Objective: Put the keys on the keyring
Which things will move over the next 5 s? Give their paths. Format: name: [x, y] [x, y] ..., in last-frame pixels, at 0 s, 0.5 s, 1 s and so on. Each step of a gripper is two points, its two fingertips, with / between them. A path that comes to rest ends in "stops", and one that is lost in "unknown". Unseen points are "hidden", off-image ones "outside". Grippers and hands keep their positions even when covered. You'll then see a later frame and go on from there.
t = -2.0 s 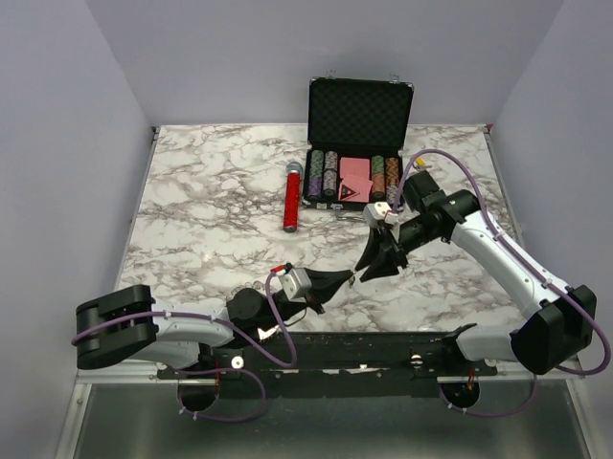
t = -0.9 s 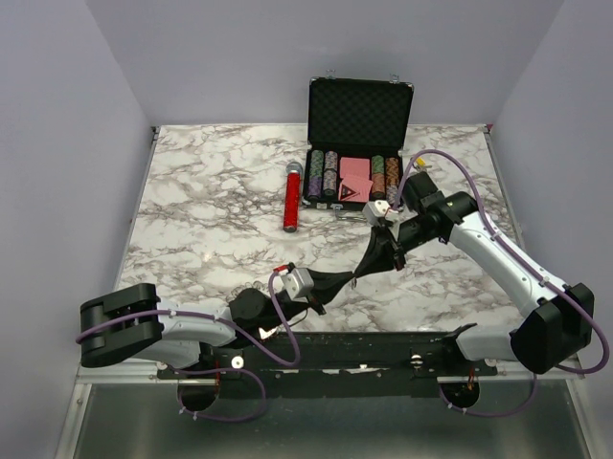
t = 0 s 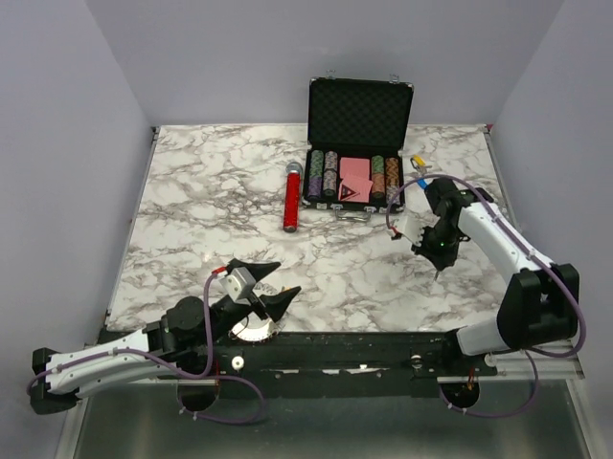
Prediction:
key with black tag: [437, 274] [423, 265] [413, 265] stops
robot's left gripper: [281, 264]/[300, 286] [280, 267]/[299, 289] [279, 267]/[298, 289] [279, 267]/[298, 289] [279, 268]/[298, 289] [274, 269]/[296, 291] [274, 276]/[299, 294] [260, 271]/[288, 282] [258, 275]/[288, 282] [257, 282]/[285, 285] [255, 286]/[284, 286]
robot's right gripper: [439, 268]/[439, 268] [418, 260]/[418, 260] [406, 262]/[406, 262] [403, 264]/[404, 262] [393, 253]/[395, 248] [382, 246]/[384, 241] [381, 258]/[384, 242] [379, 258]/[383, 238] stops

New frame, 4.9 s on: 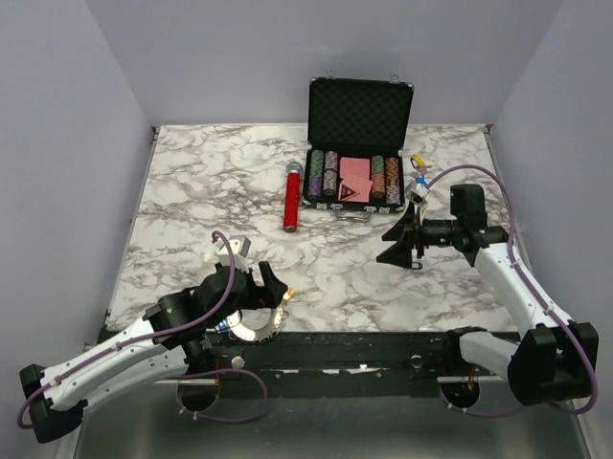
large metal keyring disc: [255, 315] [255, 315] [255, 315] [255, 315] [255, 315] [255, 315] [255, 315] [255, 315] [254, 314] [263, 306] [276, 296]
robot's left gripper: [257, 285]/[286, 286] [251, 294]/[280, 292] [255, 283]/[270, 281] [252, 281]/[261, 279] [249, 281]/[258, 278] [247, 281]/[255, 278] [248, 283]/[253, 281] [250, 281]/[250, 281] [248, 280]/[248, 280] [261, 267]/[261, 267] [281, 256]/[281, 256]

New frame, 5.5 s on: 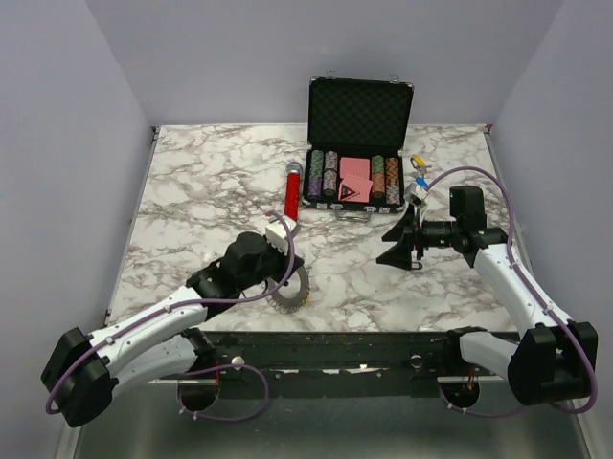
large metal keyring disc: [288, 286] [293, 289] [296, 292] [295, 293] [294, 294] [294, 295] [296, 295] [299, 295] stops
robot's left gripper: [304, 260]/[304, 260] [313, 271]/[313, 271] [316, 275]/[316, 275] [315, 279]/[315, 279] stops
robot's right gripper: [377, 258]/[383, 238] [378, 267]/[381, 244] [380, 280]/[374, 253] [371, 288]/[362, 260] [370, 289]/[359, 261] [371, 290]/[360, 261] [362, 286]/[350, 258] [335, 288]/[328, 273] [326, 286]/[320, 275] [321, 285]/[318, 280] [320, 284]/[318, 281]

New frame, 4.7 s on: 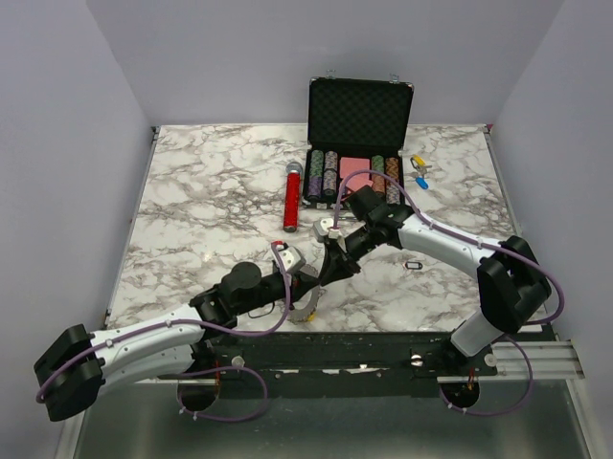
large metal keyring disc: [302, 294] [302, 294] [312, 294] [330, 292] [337, 292] [340, 294] [338, 294] [335, 295] [332, 296] stops
robot's left gripper: [319, 280]/[319, 280] [319, 280]/[319, 280] [299, 263]/[314, 280] [305, 267]/[319, 292] [324, 266]/[335, 288] [332, 271]/[339, 285] [338, 278]/[339, 281] [340, 280]/[340, 280] [333, 284]/[333, 284] [328, 289]/[328, 289] [330, 291]/[330, 291]
robot's right gripper: [320, 284]/[318, 281] [319, 282]/[319, 282] [327, 286]/[327, 286] [341, 276]/[341, 276] [344, 277]/[344, 277] [342, 279]/[342, 279] [341, 278]/[341, 278] [340, 278]/[340, 278] [346, 279]/[341, 267] [350, 290]/[340, 271] [341, 283]/[337, 275]

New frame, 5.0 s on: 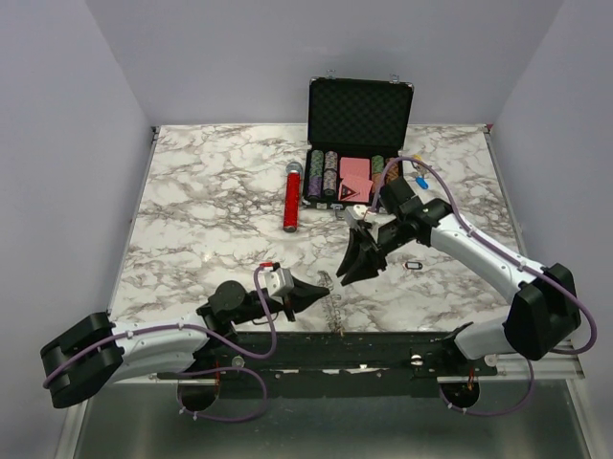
large metal keyring disc: [331, 301] [332, 300] [334, 298] [338, 297] [341, 295] [342, 295] [343, 295] [344, 295] [343, 294] [343, 294] [337, 296]
robot's left gripper: [330, 291]/[330, 291] [331, 287]/[331, 287] [331, 285]/[331, 285] [318, 269]/[327, 285] [294, 261]/[313, 288] [310, 266]/[324, 293] [330, 269]/[339, 289] [341, 274]/[345, 285] [344, 277]/[346, 283] [346, 278]/[347, 280] [339, 283]/[339, 283]

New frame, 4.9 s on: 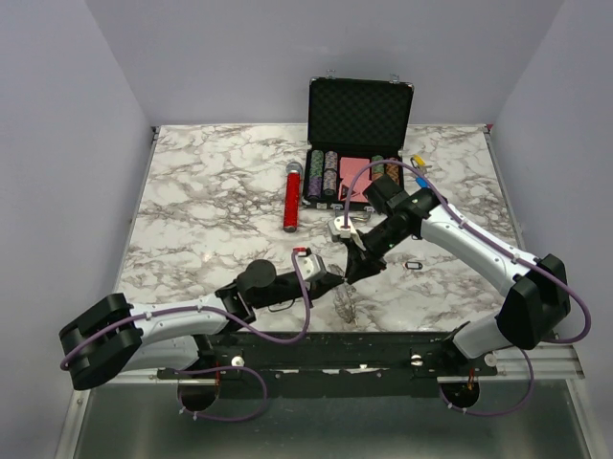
large metal keyring disc: [342, 295] [319, 304] [323, 302] [326, 300] [329, 297] [331, 295] [333, 294] [334, 295] [335, 295] [329, 297] [327, 297]
robot's left gripper: [345, 280]/[345, 280] [327, 288]/[327, 288] [333, 284]/[333, 284] [335, 284]/[335, 284] [332, 277]/[332, 277] [331, 275]/[331, 275] [329, 274]/[330, 276] [325, 277]/[328, 285] [333, 277]/[335, 282] [334, 279]/[334, 279] [329, 281]/[329, 281]
robot's right gripper: [348, 283]/[346, 277] [352, 286]/[343, 269] [345, 284]/[338, 273] [340, 285]/[334, 276] [337, 285]/[333, 277] [334, 280]/[333, 279] [334, 279]/[334, 279] [335, 279]/[335, 279] [335, 279]/[335, 279] [335, 279]/[335, 279] [339, 286]/[332, 273]

